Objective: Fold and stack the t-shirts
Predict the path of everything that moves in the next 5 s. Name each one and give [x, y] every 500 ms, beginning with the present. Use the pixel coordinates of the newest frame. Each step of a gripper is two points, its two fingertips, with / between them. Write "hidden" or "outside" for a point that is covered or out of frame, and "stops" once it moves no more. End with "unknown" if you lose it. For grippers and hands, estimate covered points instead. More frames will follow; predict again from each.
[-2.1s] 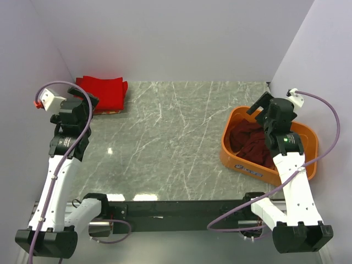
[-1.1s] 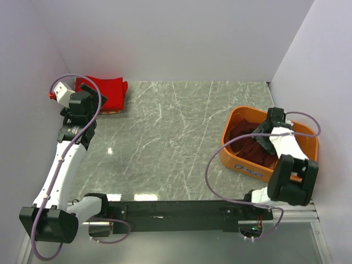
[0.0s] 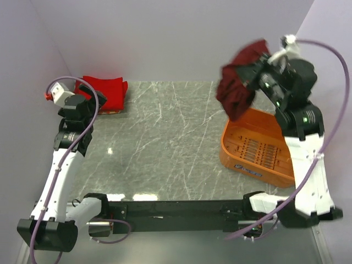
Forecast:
dark red t-shirt: [241, 79] [197, 106] [162, 128] [162, 128] [163, 126] [156, 119] [143, 109] [140, 130] [133, 144] stops
robot's left gripper: [86, 108]/[100, 93] [86, 115]/[96, 97] [101, 147]/[112, 131] [106, 156]/[116, 143] [113, 142]/[113, 142] [89, 109]/[89, 109] [28, 86]/[28, 86] [49, 61]/[49, 61] [82, 97]/[95, 83] [133, 149]/[150, 141] [149, 198]/[167, 196]
robot's right gripper: [239, 67]/[240, 68] [173, 75]/[176, 75] [183, 117]/[197, 116] [183, 125]/[196, 123] [189, 127]/[189, 127] [196, 102]/[196, 102] [223, 73]/[223, 73] [195, 83]/[196, 83] [184, 113]/[198, 111] [184, 122]/[198, 122] [186, 123]/[200, 123]

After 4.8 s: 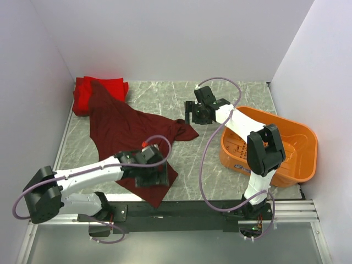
dark red t-shirt: [132, 144] [132, 144] [132, 142] [128, 134] [125, 130] [124, 130] [124, 129] [132, 111] [114, 85] [118, 121] [151, 135]
robot's left gripper: [149, 186]/[168, 184] [150, 205]/[160, 203] [149, 197]/[149, 197] [111, 136]/[111, 136] [83, 139]/[83, 139] [82, 139]/[82, 139] [82, 136]/[82, 136] [61, 88]/[61, 88] outside outside [93, 59]/[93, 59]
robot's right gripper: [186, 123]/[200, 123] [185, 123]/[200, 123] [186, 125]/[200, 125] [189, 129]/[202, 128] [187, 136]/[199, 134] [186, 138]/[197, 136] [189, 139]/[189, 139] [199, 87]/[199, 87] [243, 51]/[243, 51] [250, 46]/[250, 46] [210, 69]/[210, 69]

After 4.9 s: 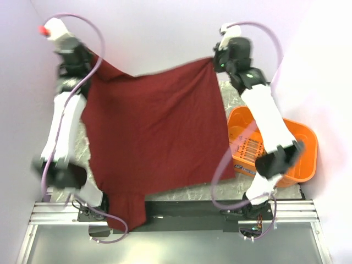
robot's left gripper: [80, 48]/[80, 48] [110, 82]/[110, 82] [107, 86]/[107, 86] [100, 99]/[100, 99] [103, 121]/[103, 121] [108, 148]/[108, 148] [103, 159]/[113, 142] [111, 141]/[121, 126] [106, 137]/[116, 124] [104, 131]/[115, 117] [117, 167]/[131, 154]
robot's right gripper: [213, 60]/[213, 60] [205, 86]/[205, 86] [205, 84]/[205, 84] [206, 84]/[206, 84] [205, 84]/[205, 84] [207, 97]/[207, 97] [202, 103]/[212, 100] [181, 103]/[193, 102] [183, 111]/[195, 112] [183, 111]/[195, 112] [186, 111]/[199, 112]

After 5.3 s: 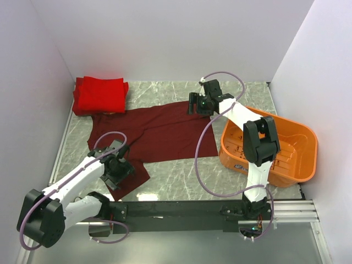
dark red t-shirt: [147, 140] [147, 140] [148, 139] [148, 138] [149, 137] [149, 137] [149, 136] [147, 132] [147, 128] stops
robot's left gripper: [120, 188]/[131, 176] [125, 194]/[131, 189] [125, 183]/[125, 183] [126, 177]/[126, 177] [126, 175]/[126, 175] [125, 169]/[125, 169] [125, 158]/[125, 158] [121, 143]/[121, 143] [120, 126]/[120, 126] [114, 118]/[128, 107] [122, 129]/[136, 118]
robot's right gripper: [187, 114]/[200, 114] [187, 114]/[200, 115] [190, 128]/[203, 126] [189, 156]/[201, 151] [196, 159]/[206, 155] [200, 155]/[200, 155] [198, 147]/[198, 147] [195, 129]/[195, 129] [196, 123]/[196, 123] [197, 111]/[207, 107] [183, 129]/[195, 125]

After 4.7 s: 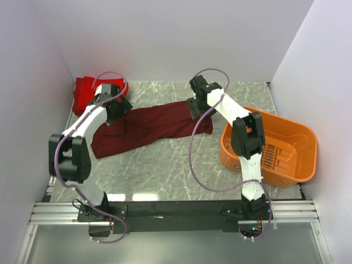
dark red t-shirt: [147, 127] [148, 127] [151, 125] [151, 125] [151, 125] [152, 125] [154, 125] [155, 125] [159, 130] [167, 140] [174, 138]
robot's left gripper: [115, 120]/[129, 110] [122, 136]/[136, 125] [115, 138]/[128, 126] [107, 130]/[119, 118] [124, 131]/[136, 119] [123, 131]/[136, 121] [104, 121]/[116, 108] [123, 132]/[136, 122] [124, 132]/[137, 122] [147, 115]/[161, 108] [172, 101]/[185, 96]
robot's right gripper: [196, 121]/[208, 117] [186, 128]/[198, 125] [197, 105]/[210, 104] [186, 116]/[199, 114] [182, 124]/[195, 122] [185, 122]/[198, 122] [191, 123]/[203, 123] [185, 105]/[197, 104] [189, 125]/[201, 124] [174, 175]/[186, 169] [162, 186]/[170, 178]

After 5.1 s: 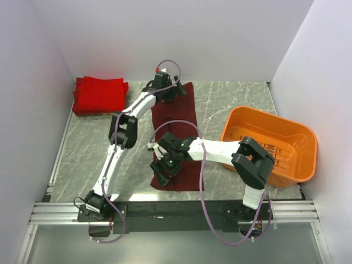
dark red t-shirt: [176, 137] [176, 137] [176, 137] [176, 137] [176, 137] [176, 137] [175, 138] [174, 141] [173, 137] [173, 128] [172, 120]
robot's left gripper: [172, 99]/[185, 94] [171, 85]/[183, 81] [157, 131]/[172, 125] [142, 178]/[155, 170] [149, 182]/[154, 179] [151, 183]/[151, 183] [149, 189]/[149, 189] [149, 194]/[149, 194] [152, 189]/[152, 189] [156, 149]/[156, 149] [154, 123]/[154, 123]
robot's right gripper: [160, 186]/[168, 177] [163, 165]/[174, 157] [177, 164]/[190, 158] [185, 176]/[199, 172] [188, 177]/[201, 174] [188, 177]/[201, 174] [193, 185]/[206, 182] [193, 193]/[205, 190] [198, 188]/[198, 188] [191, 143]/[191, 143] [188, 122]/[188, 122]

